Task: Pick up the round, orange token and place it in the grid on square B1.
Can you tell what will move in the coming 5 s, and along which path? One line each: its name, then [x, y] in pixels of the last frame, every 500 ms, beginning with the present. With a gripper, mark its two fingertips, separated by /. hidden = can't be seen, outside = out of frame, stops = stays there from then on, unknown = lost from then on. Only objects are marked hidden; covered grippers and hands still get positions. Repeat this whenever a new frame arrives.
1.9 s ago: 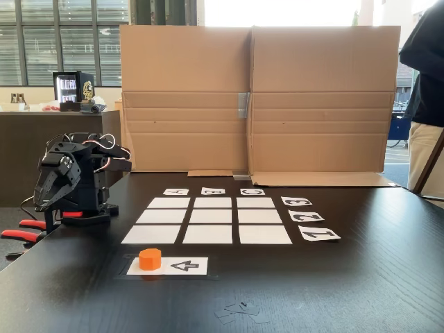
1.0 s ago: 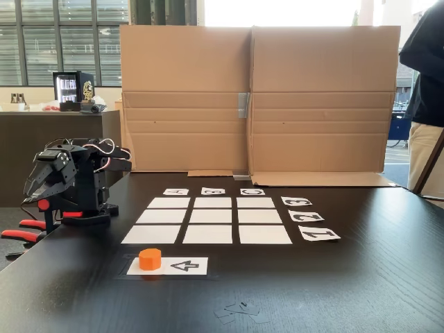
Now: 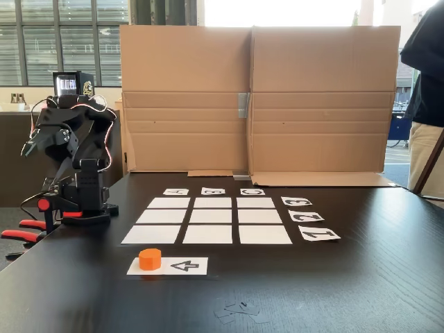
orange token: [150, 259] [150, 259] [150, 259] [150, 259] [150, 259] [150, 259] [151, 259] [152, 261] [145, 224] [156, 205] [180, 204]
black robot gripper: [50, 190]/[23, 155] [48, 191]/[25, 140] [68, 205]/[67, 166] [96, 226]/[117, 208] [118, 242]/[151, 230] [135, 251]/[176, 237] [142, 255]/[186, 244] [145, 258]/[164, 263] [137, 228]/[154, 227] [147, 212]/[166, 206] [171, 210]/[190, 204]

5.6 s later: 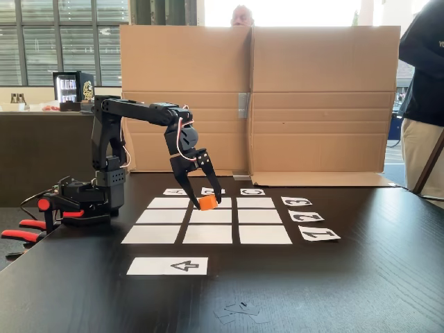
orange token: [208, 203] [206, 211] [202, 218] [199, 224] [199, 229] stops
black robot gripper: [199, 209]/[219, 203] [197, 217]/[217, 212] [193, 224]/[213, 220] [190, 230]/[213, 226] [185, 232]/[225, 217] [158, 209]/[202, 155] [71, 147]/[77, 65] [9, 169]/[8, 162] [24, 208]/[26, 202] stops

